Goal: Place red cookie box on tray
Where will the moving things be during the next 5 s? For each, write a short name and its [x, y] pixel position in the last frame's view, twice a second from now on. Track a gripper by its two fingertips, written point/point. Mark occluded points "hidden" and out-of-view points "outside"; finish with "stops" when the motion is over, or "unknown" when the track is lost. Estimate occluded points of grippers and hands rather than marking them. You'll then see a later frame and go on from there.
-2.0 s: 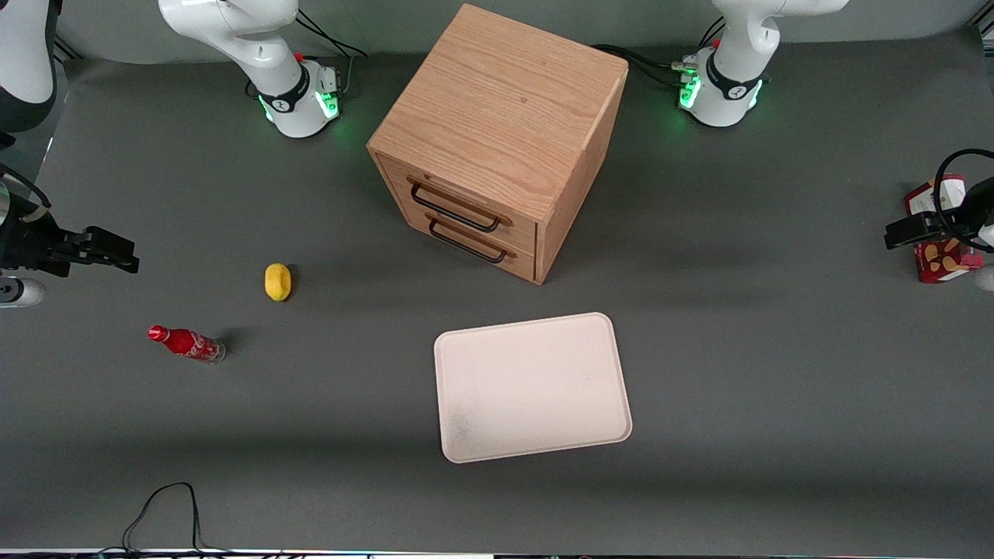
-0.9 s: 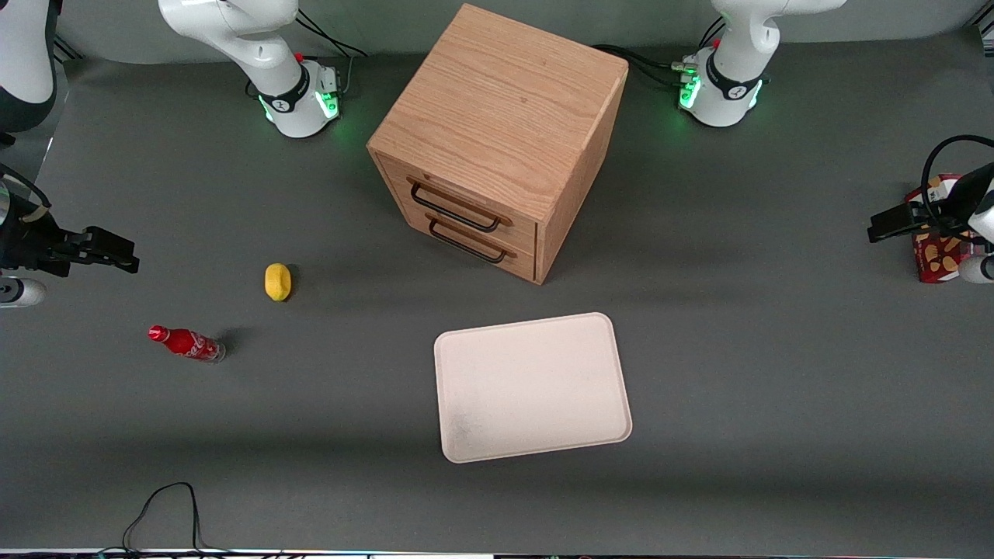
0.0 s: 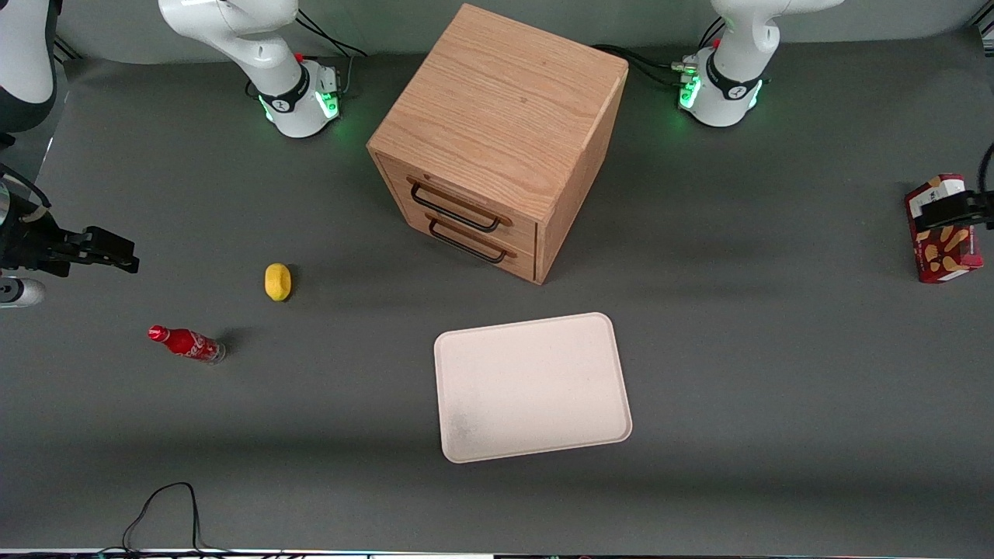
right gripper: [923, 208]/[916, 224] outside outside outside [986, 213]/[988, 219] [941, 217]/[936, 231] [932, 222]/[927, 234] [945, 222]/[940, 235] [958, 222]/[952, 236] outside outside

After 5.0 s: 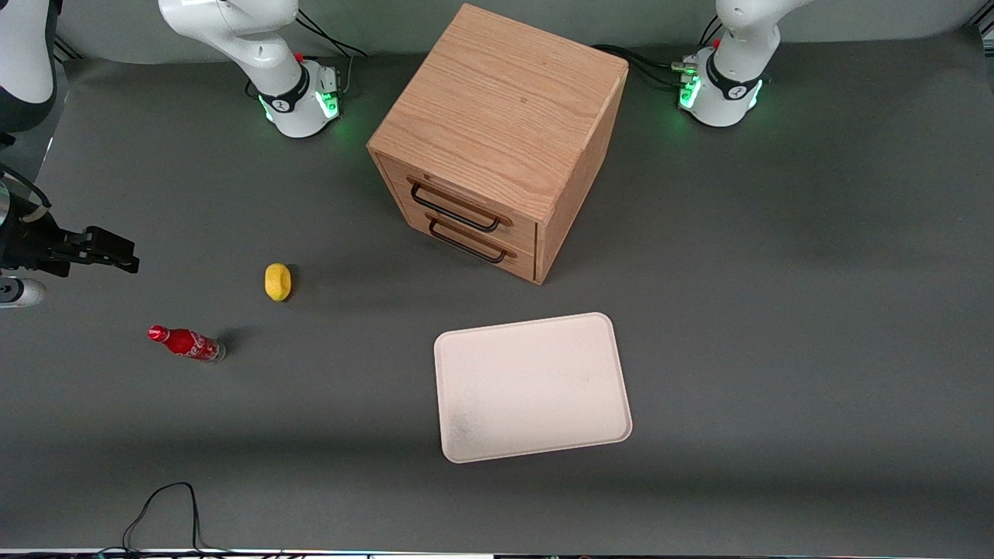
red cookie box: hidden [988, 189] [796, 251] [716, 302] [635, 353] [608, 371] stops
right gripper: outside outside [793, 256]/[796, 265] [708, 311]/[714, 314] [623, 367]/[632, 364] [593, 385]/[604, 380] [592, 385]/[603, 380] [586, 386]/[604, 380] [597, 382]/[613, 376] [639, 357]/[644, 357] [724, 290]/[727, 303]

